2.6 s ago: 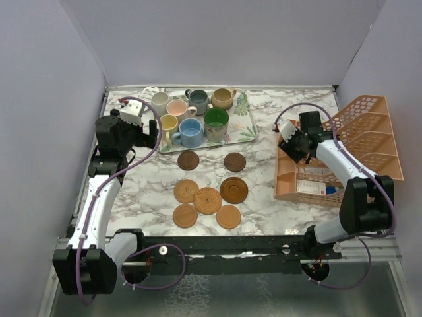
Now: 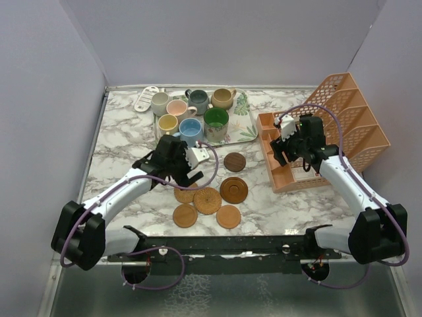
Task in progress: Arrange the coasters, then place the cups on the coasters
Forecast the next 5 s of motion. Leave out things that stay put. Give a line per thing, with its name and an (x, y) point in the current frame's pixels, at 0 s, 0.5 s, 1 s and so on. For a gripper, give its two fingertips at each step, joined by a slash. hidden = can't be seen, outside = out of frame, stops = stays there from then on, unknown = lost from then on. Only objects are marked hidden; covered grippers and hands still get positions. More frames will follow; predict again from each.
small woven coaster: (186, 191) (183, 190) (169, 188) (156, 189) (156, 189) (156, 189) hidden (156, 189) stops
large woven coaster: (207, 200) (207, 200) (207, 200) (207, 200) (207, 200) (207, 207) (205, 217) stops
large brown ringed coaster: (233, 190) (233, 190) (233, 190) (233, 190) (233, 190) (235, 190) (235, 190) (235, 190) (225, 188) (208, 185) (203, 186)
robot's left gripper: (183, 160)/(194, 181) (185, 174)/(190, 194) (166, 171)/(172, 189) (154, 165)/(164, 183) (198, 171)/(202, 191) (212, 186)/(212, 206) (213, 195)/(210, 215) (234, 173)/(235, 192) (232, 167)/(236, 185) (200, 164)/(206, 182) (194, 164)/(200, 182)

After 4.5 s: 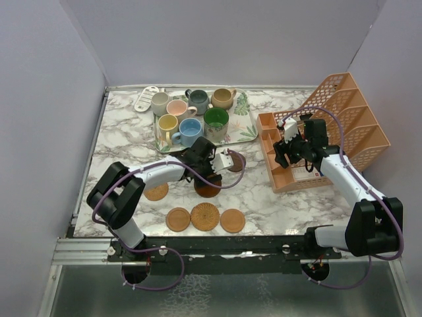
large brown ringed coaster: (208, 185) (203, 186) (199, 186) (198, 186) (198, 186) (198, 186) (198, 186) (198, 186) (198, 186) (198, 186) hidden
robot's left gripper: (200, 164)/(206, 182) (194, 164)/(200, 182) (190, 166)/(196, 184) (185, 157)/(194, 175) (154, 144)/(169, 156) (148, 148)/(162, 158) (151, 144)/(165, 152) (150, 138)/(164, 145) (150, 137)/(165, 145) (196, 161)/(202, 177) (215, 192)/(213, 210)

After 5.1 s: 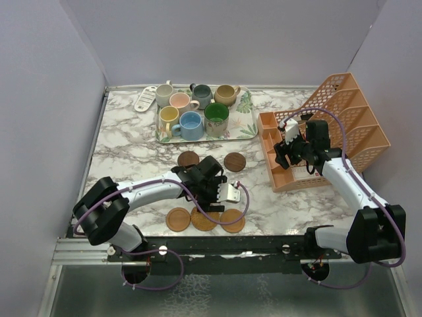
small woven coaster: hidden hidden (156, 189) hidden hidden (156, 189) (160, 186) (170, 180) (170, 179) (166, 180) (165, 180)
large woven coaster: (205, 217) (200, 217) (194, 217) (181, 213) (175, 210) (171, 208) stops
light wooden coaster: (178, 219) (173, 220) (168, 221) (156, 221) (151, 222) (148, 223) stops
robot's left gripper: (215, 193)/(213, 211) (211, 197)/(208, 215) (202, 198)/(199, 216) (184, 193)/(184, 212) (174, 188)/(174, 207) (157, 170)/(164, 186) (157, 167)/(165, 181) (169, 167)/(177, 180) (167, 167)/(175, 180) (160, 167)/(168, 181) (163, 163)/(172, 176)

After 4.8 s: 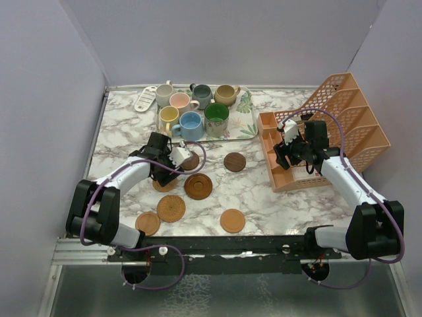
light wooden coaster: (148, 223) (148, 223) (148, 223) (148, 223) (148, 223) (148, 223) (148, 223) (148, 223) (148, 222) (142, 200) (133, 171)
robot's left gripper: (160, 168)/(169, 181) (171, 170)/(178, 185) (174, 193)/(176, 209) (178, 198)/(179, 214) (181, 199)/(183, 215) (180, 193)/(183, 209) (156, 190)/(162, 206) (146, 200)/(150, 215) (144, 200)/(147, 215) (130, 189)/(136, 201) (120, 156)/(129, 164)

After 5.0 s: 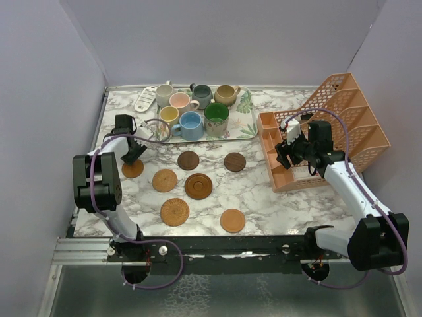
light wooden coaster: (133, 168) (142, 163) (157, 159) (171, 157) (191, 158) (198, 158) (198, 158) (198, 158) (194, 160) stops
dark wooden coaster: (188, 160) (188, 160) (188, 160) (192, 162) (210, 167) (216, 170) stops
robot's left gripper: (120, 155)/(130, 163) (136, 147)/(145, 155) (156, 146)/(164, 153) (175, 146)/(182, 154) (195, 148)/(201, 158) (200, 151)/(206, 160) (188, 151)/(195, 160) (184, 152)/(190, 161) (180, 154)/(187, 163) (180, 154)/(187, 162) (179, 148)/(189, 160)

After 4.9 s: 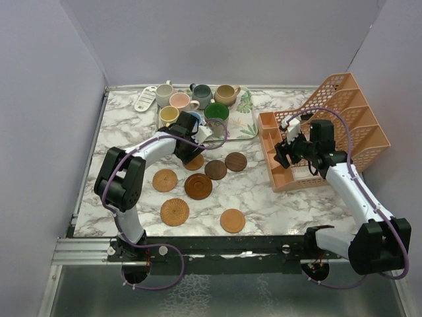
light wooden coaster: (232, 221) (232, 221) (232, 221) (232, 221) (232, 221) (232, 221) (232, 221) (232, 221) (232, 221) (232, 221) (230, 202)
dark wooden coaster: (216, 170) (216, 170) (216, 170) (217, 171) (220, 174) (238, 180) (245, 180) (245, 180) (245, 180) hidden (245, 180)
robot's left gripper: (180, 149)/(189, 160) (169, 132)/(185, 147) (144, 128)/(165, 140) (141, 129)/(162, 140) (143, 131)/(164, 141) (146, 133)/(166, 144) (146, 134)/(167, 146) (145, 134)/(166, 145) (146, 136)/(166, 146) (145, 136)/(165, 146) (142, 133)/(163, 144)
robot's right gripper: (275, 157)/(286, 146) (255, 153)/(263, 140) (220, 170)/(225, 156) (216, 173)/(220, 159) (226, 179)/(229, 167) (246, 180)/(250, 168) (251, 180)/(255, 168) (241, 189)/(243, 175) (233, 216)/(231, 200) (228, 209)/(228, 196) (226, 188)/(227, 177)

